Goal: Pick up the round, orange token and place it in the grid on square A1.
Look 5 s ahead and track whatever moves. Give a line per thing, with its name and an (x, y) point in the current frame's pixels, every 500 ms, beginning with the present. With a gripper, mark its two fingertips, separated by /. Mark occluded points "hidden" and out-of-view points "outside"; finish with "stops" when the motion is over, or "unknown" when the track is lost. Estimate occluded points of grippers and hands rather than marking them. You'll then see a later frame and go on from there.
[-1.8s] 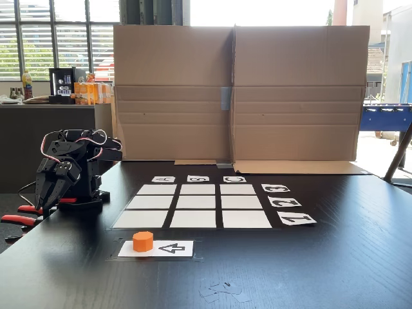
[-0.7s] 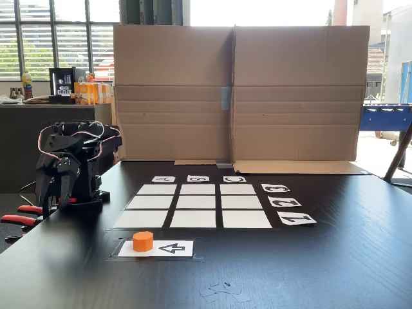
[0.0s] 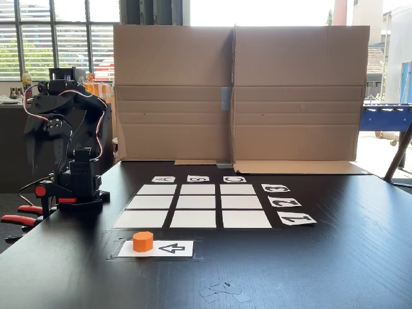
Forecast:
black robot gripper: (31, 169)/(57, 173) (64, 159)/(94, 159) (112, 186)/(139, 181) (124, 216)/(154, 211) (128, 229)/(160, 222) (133, 240)/(167, 230) (130, 244)/(164, 235) (128, 248)/(161, 239) (127, 250)/(157, 243) (127, 249)/(154, 243) (127, 249)/(151, 244)

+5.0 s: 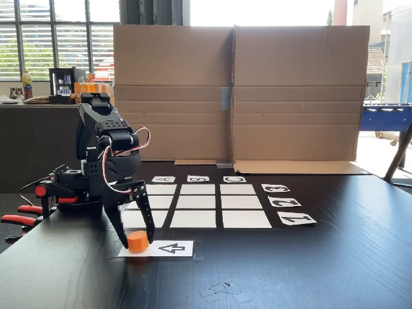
orange token: (138, 241) (135, 185) (123, 139) (128, 147) (131, 165) (135, 186) (137, 201) (138, 206) (139, 211) stops
black robot gripper: (127, 249)/(151, 244) (124, 192)/(148, 187) (115, 147)/(136, 141) (120, 154)/(140, 148) (123, 172)/(142, 166) (126, 193)/(145, 187) (129, 207)/(147, 202) (130, 212)/(148, 207) (131, 217)/(148, 212) stops

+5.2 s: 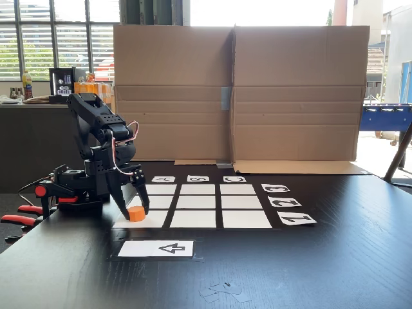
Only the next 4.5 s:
black robot gripper: (128, 220)/(146, 215) (127, 220)/(154, 212) (128, 214)/(159, 203) (123, 189)/(154, 177) (93, 161)/(111, 154) (63, 132)/(69, 130) (50, 152)/(55, 151) (52, 197)/(63, 192) (54, 207)/(62, 205) (57, 209)/(60, 209)

